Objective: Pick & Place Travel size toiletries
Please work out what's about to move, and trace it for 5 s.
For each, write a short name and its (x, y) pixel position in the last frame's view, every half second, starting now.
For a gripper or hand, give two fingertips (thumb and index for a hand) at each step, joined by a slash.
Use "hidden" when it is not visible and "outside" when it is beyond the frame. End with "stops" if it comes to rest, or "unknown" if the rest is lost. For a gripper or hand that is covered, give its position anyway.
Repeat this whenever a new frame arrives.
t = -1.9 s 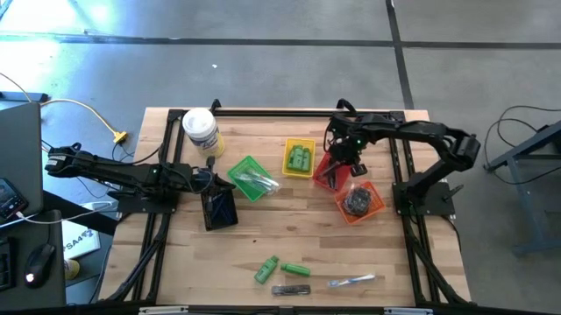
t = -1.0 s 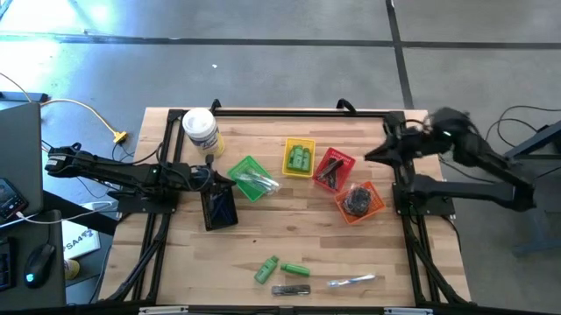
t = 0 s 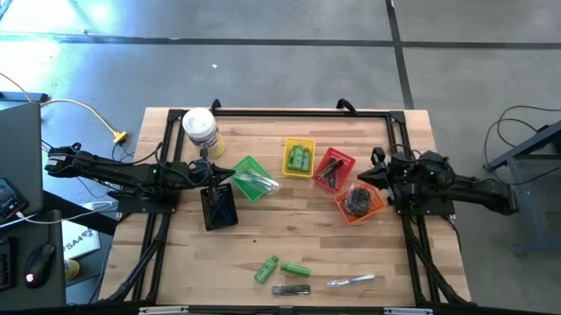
robot's left gripper: (235, 171)/(235, 171) (236, 175)/(236, 175) (236, 176)/(236, 176) (236, 178)/(236, 178) (236, 178)/(236, 178) (236, 178)/(236, 178) (237, 182)/(237, 182) stops
robot's right gripper: (358, 176)/(358, 176) (355, 187)/(355, 187) (356, 193)/(356, 193) (354, 193)/(354, 193) (351, 193)/(351, 193) stops

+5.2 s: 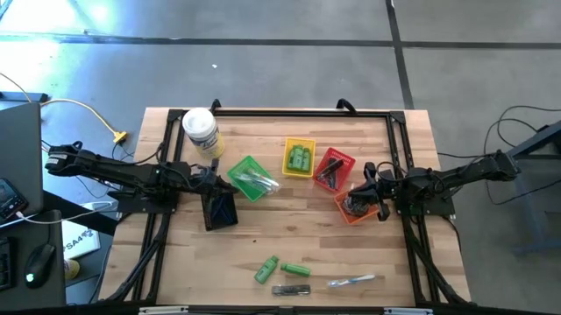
small green bottle: (295, 270) (295, 270) (295, 270) (295, 270) (295, 270) (295, 270) (295, 270) (295, 270) (295, 270) (295, 268) (295, 254)
robot's left gripper: (239, 191)/(239, 191) (258, 205)/(258, 205) (279, 219)/(279, 219) (288, 232)/(285, 238) (290, 231)/(287, 240) (293, 238)/(290, 250) (298, 257)/(293, 275) (298, 260)/(293, 277) (300, 260)/(295, 277) (298, 266)/(296, 272) (300, 252)/(297, 258)

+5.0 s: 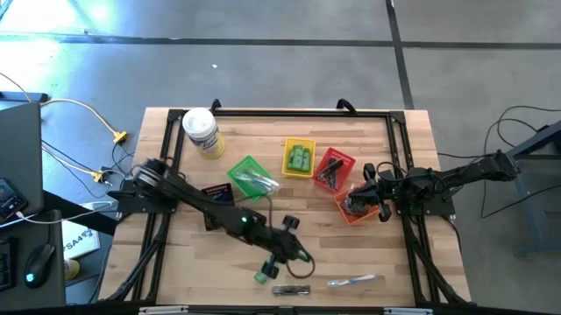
small green bottle: (295, 254) (272, 215) (251, 198) (230, 186) (218, 179) (218, 179) (218, 177) (217, 171) (215, 165) (230, 155) (255, 141)
robot's left gripper: (300, 252)/(297, 258) (280, 213)/(278, 219) (250, 193)/(249, 199) (230, 179)/(230, 185) (225, 179)/(225, 185) (225, 179)/(225, 184) (225, 179)/(225, 184) (225, 175)/(226, 180) (224, 167)/(225, 173) (229, 147)/(231, 153) (252, 120)/(254, 125)

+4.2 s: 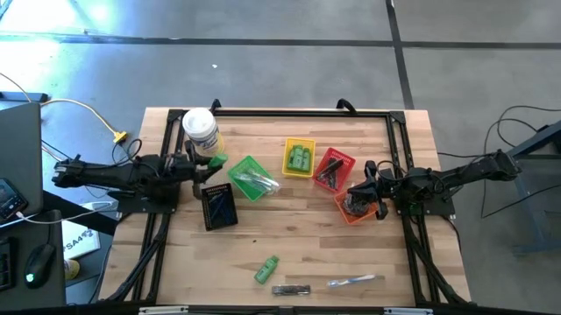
small green bottle: (215, 163) (240, 149) (266, 135) (291, 122) (299, 146) (301, 158) (302, 161) (301, 161) (294, 156) stops
human hand: outside outside outside outside (256, 312)/(266, 307) (273, 312)/(284, 307) (277, 311)/(291, 306) (277, 311)/(291, 305) (267, 312)/(280, 305) outside outside
robot's left gripper: (222, 160)/(223, 165) (239, 140)/(241, 146) (262, 110)/(263, 116) (286, 113)/(285, 118) (301, 138)/(298, 141) (305, 153)/(301, 155) (305, 158)/(301, 160) (306, 157)/(301, 158) (306, 147)/(296, 151) (284, 137)/(277, 149) (229, 149)/(230, 150)

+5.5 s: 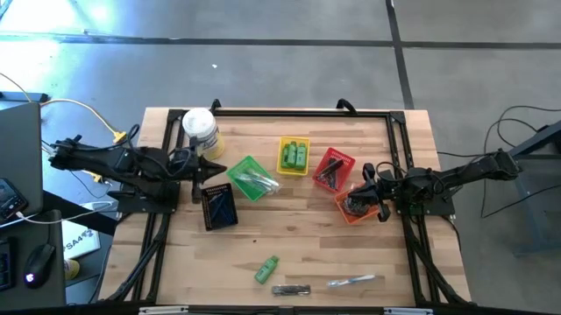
robot's left gripper: (227, 166)/(227, 166) (226, 174)/(226, 174) (229, 187)/(229, 187) (218, 183)/(218, 183) (217, 192)/(217, 192) (220, 194)/(220, 194) (221, 189)/(221, 189) stops
robot's right gripper: (348, 195)/(348, 195) (348, 195)/(348, 195) (348, 196)/(348, 196) (348, 196)/(348, 196) (347, 197)/(347, 197) (345, 201)/(345, 201) (335, 226)/(335, 226) (340, 270)/(338, 264) (347, 294)/(345, 282) (351, 292)/(349, 281) (346, 285)/(346, 279)

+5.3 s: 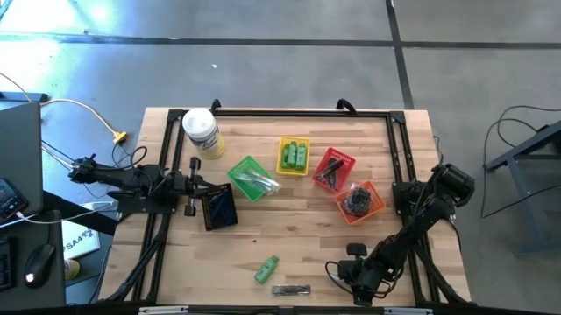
wrapped toothbrush: (355, 281) (330, 272) (327, 220) (347, 199) (358, 187) (356, 187) (350, 183) (323, 176) (292, 170) (269, 168) (264, 167)
robot's right gripper: (344, 282)/(344, 280) (322, 273)/(322, 272) (322, 222)/(322, 222) (348, 191)/(347, 190) (357, 186)/(357, 185) (355, 185)/(355, 184) (351, 182)/(351, 181) (323, 176)/(323, 175) (282, 168)/(282, 167) (263, 166)/(263, 166) (259, 166)/(259, 165)

